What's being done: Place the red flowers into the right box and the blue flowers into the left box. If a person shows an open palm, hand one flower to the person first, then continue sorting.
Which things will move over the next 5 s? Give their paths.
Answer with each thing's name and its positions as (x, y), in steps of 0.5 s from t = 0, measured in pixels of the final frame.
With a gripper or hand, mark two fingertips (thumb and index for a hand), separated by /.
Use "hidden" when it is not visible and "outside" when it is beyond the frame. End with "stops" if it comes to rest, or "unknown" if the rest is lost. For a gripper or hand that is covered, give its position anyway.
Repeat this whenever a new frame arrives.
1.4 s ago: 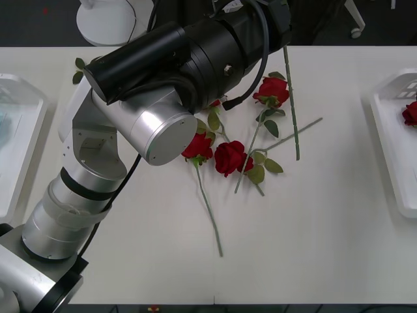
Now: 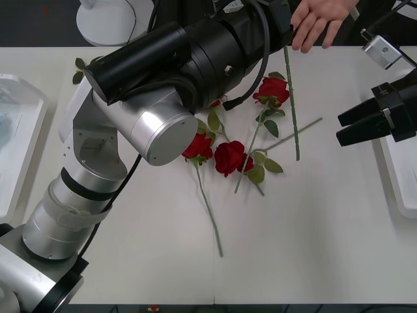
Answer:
hand on the right: (291, 28)/(295, 50) (292, 28)/(295, 52) (292, 28)/(294, 55) (292, 27)/(294, 56) (292, 27)/(294, 55) (291, 25)/(294, 53) (290, 23)/(292, 51) (289, 21)/(290, 50) (288, 20)/(289, 49) (286, 18)/(286, 47) (285, 16)/(285, 44)
robot's right gripper: (339, 136)/(340, 121) (332, 138)/(335, 121) (383, 144)/(385, 109) (396, 141)/(392, 99) (355, 146)/(350, 108) (323, 150)/(311, 116) (307, 157)/(292, 127) (289, 156)/(273, 127) (291, 158)/(276, 134) (285, 148)/(277, 137) (284, 143)/(283, 143)

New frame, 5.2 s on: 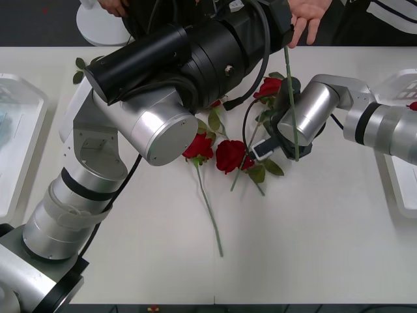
large red rose: (264, 151) (290, 171) (310, 188) (307, 193) (305, 196) (305, 196) (305, 196) (305, 196) (308, 193) (317, 201) (338, 225)
red rose with dark leaves: (261, 127) (273, 136) (282, 144) (280, 147) (279, 149) (279, 149) (279, 149) (279, 149) (278, 149) (281, 149) (283, 151)
red rose with light leaves: (227, 137) (230, 135) (231, 134) (231, 134) (231, 134) (231, 134) (231, 134) (231, 134) (233, 132) stops
robot's right gripper: (285, 144)/(284, 143) (328, 168)/(328, 167) (330, 199)/(330, 199) (308, 200)/(308, 193) (320, 206)/(316, 170) (305, 217)/(303, 182) (294, 214)/(294, 181) (293, 206)/(292, 187) (289, 192)/(289, 192) (292, 194)/(292, 193) (332, 225)/(332, 224)

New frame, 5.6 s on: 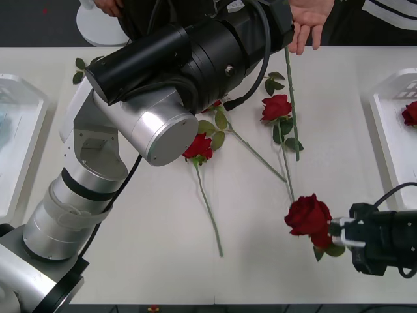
red rose with dark leaves: (289, 72) (289, 72) (289, 72) (289, 72) (289, 72) (289, 72) (289, 72) (289, 72) (289, 72) (289, 72) (278, 72)
large red rose: (349, 231) (338, 140) (322, 39) (300, 8) hidden hidden hidden hidden hidden hidden hidden
hand on the right: (289, 22)/(292, 52) (294, 27)/(300, 54) (293, 25)/(294, 61) outside outside outside outside outside outside outside outside
hand on the left: (123, 7)/(121, 17) (123, 7)/(121, 17) (123, 7)/(121, 18) (123, 8)/(121, 18) outside outside outside outside outside outside (101, 1)/(100, 8)
robot's right gripper: (332, 238)/(332, 237) (329, 127)/(330, 127) outside outside outside outside outside outside (281, 63)/(311, 56) (292, 119)/(328, 108) (268, 134)/(302, 127)

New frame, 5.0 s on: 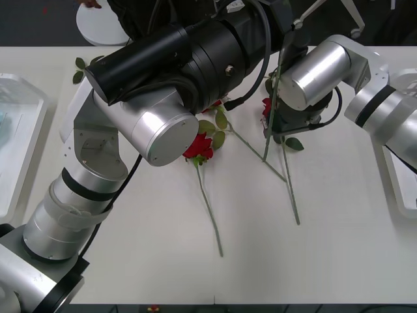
red rose with dark leaves: (278, 72) (285, 72) (288, 72) stops
red rose with dark leaves: (283, 152) (283, 152) (282, 152) (280, 154) (320, 130) (409, 62) hidden hidden hidden (407, 129) (405, 135)
hand on the left: (101, 1)/(100, 8) (112, 6)/(111, 17) (117, 8)/(116, 19) (118, 7)/(117, 18) (117, 6)/(116, 17) (117, 6)/(115, 17) (119, 5)/(118, 16) (120, 6)/(118, 17) (119, 7)/(118, 19) stops
robot's right gripper: (268, 134)/(302, 127) (266, 139)/(299, 135) (265, 142)/(297, 139) (277, 143)/(280, 143) (303, 120)/(304, 120) outside outside outside outside outside (359, 112)/(370, 104)

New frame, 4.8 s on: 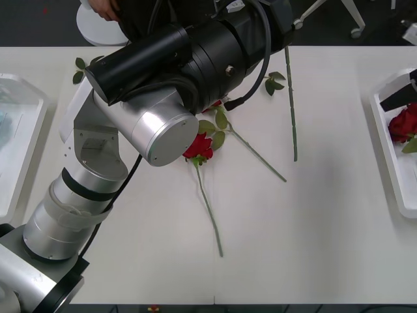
red rose with dark leaves: (289, 72) (289, 72) (289, 72) (285, 72) (276, 73) (290, 71) (323, 67) (355, 63) hidden hidden hidden
hand on the left: (119, 9)/(119, 21) (119, 9)/(118, 20) (119, 8)/(118, 19) (120, 8)/(119, 19) (120, 8)/(119, 19) (125, 9)/(124, 20) (134, 11)/(131, 22) (144, 13)/(138, 23) outside outside outside
robot's left gripper: (287, 8)/(285, 9) (287, 8)/(285, 9) (287, 8)/(285, 9) (287, 8)/(285, 9) (287, 7)/(285, 8) (289, 6)/(282, 10) outside/(265, 21) outside/(265, 21) (264, 7)/(222, 37) (203, 75)/(164, 89) (194, 137)/(157, 134)
robot's right gripper: (384, 105)/(404, 95) (335, 115)/(337, 112) (296, 130)/(302, 124) (263, 139)/(273, 132) (253, 135)/(255, 134) (251, 136)/(252, 136) (252, 137)/(253, 137) (328, 139)/(328, 139) outside outside outside

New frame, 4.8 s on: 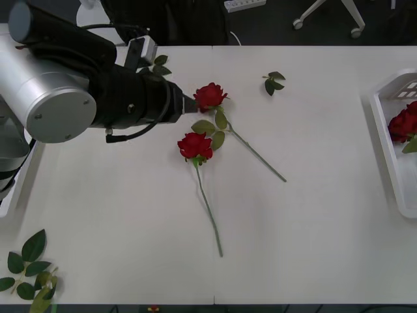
red rose with light leaves: (235, 131) (235, 131) (235, 131) (235, 131) (235, 131) (235, 131) (235, 131) (235, 131) (235, 131) (237, 132) (266, 134)
red rose with bare stem: (202, 189) (202, 189) (202, 189) (202, 189) (202, 189) (203, 190) (160, 166) (162, 117) (188, 81) (201, 63) (201, 63)
hand on the left: outside (120, 2)/(117, 9) (167, 6)/(166, 23) (170, 2)/(167, 16) (162, 1)/(160, 16) outside outside outside (186, 16)/(206, 50) (188, 14)/(208, 49) (182, 13)/(201, 46)
robot's left gripper: (193, 108)/(154, 111) (195, 169)/(159, 163) (205, 194)/(171, 187) (220, 195)/(188, 186) (208, 187)/(195, 183) (201, 183)/(200, 183) (160, 162)/(159, 162) (165, 117)/(165, 117) (197, 56)/(196, 56) (205, 45)/(204, 45) (204, 44)/(203, 45)
robot's right gripper: outside outside outside (372, 117)/(408, 108) (300, 122)/(331, 115) (266, 136)/(295, 122) (245, 138)/(273, 125) (232, 145)/(260, 133) (226, 141)/(246, 131) (234, 133)/(235, 132) (270, 138)/(271, 138)

